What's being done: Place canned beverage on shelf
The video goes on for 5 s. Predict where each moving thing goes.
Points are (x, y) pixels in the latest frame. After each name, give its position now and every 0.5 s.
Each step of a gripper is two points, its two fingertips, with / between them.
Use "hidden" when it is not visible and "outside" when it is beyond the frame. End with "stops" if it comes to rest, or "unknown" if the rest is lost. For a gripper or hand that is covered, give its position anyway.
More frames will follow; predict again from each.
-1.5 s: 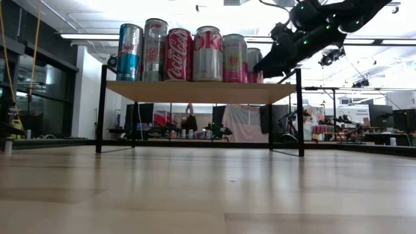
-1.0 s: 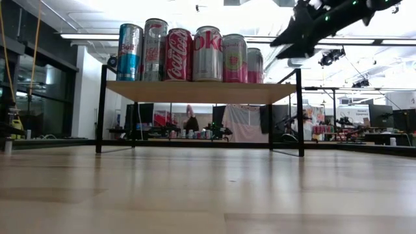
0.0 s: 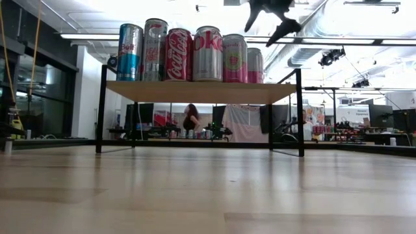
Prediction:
robot's right gripper: (247, 31)/(266, 46) (240, 54)/(263, 61) (246, 59)/(266, 63) (248, 58)/(252, 64) (252, 56)/(251, 62) (247, 39)/(250, 47) (256, 33)/(271, 43) (242, 46)/(262, 56) (245, 53)/(266, 60) (244, 60)/(265, 65) (241, 58)/(254, 64)

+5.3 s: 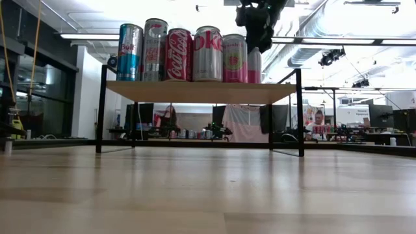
pink and white beverage can: (250, 67) (252, 68) (252, 68) (251, 68) (249, 68) (250, 68) (250, 68) (246, 68) (242, 68) (239, 68) hidden
robot's right gripper: (244, 57)/(248, 63) (245, 56)/(250, 64) (246, 31)/(259, 44) (239, 37)/(261, 44) (237, 51)/(261, 58) (236, 51)/(260, 57) (235, 55)/(259, 61) (240, 56)/(256, 61) (237, 50)/(245, 58) (233, 53)/(237, 62) (231, 52)/(235, 62)

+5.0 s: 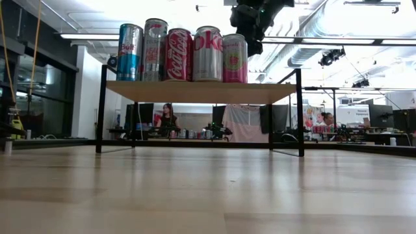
robot's left gripper: outside outside outside outside outside outside outside outside (104, 1)/(104, 1) (108, 14)/(108, 14) (109, 16)/(109, 15)
robot's right gripper: (231, 52)/(235, 62) (230, 51)/(235, 61) (230, 51)/(235, 61) (229, 48)/(234, 60) (232, 22)/(237, 35) outside/(262, 16) outside/(265, 3) outside/(275, 2) outside outside (339, 17)/(339, 17)

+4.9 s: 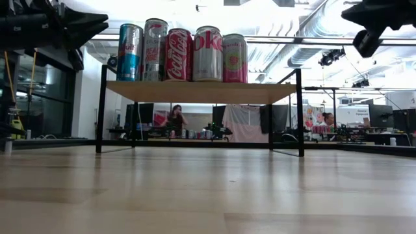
robot's left gripper: (109, 16)/(109, 15) (109, 16)/(109, 15) (109, 15)/(109, 15) (109, 17)/(109, 16) (110, 27)/(110, 26) (111, 46)/(111, 45) (107, 42)/(107, 41) stops
robot's right gripper: (339, 17)/(339, 17) (338, 31)/(338, 31) (326, 55)/(326, 55) (326, 72)/(326, 72) stops

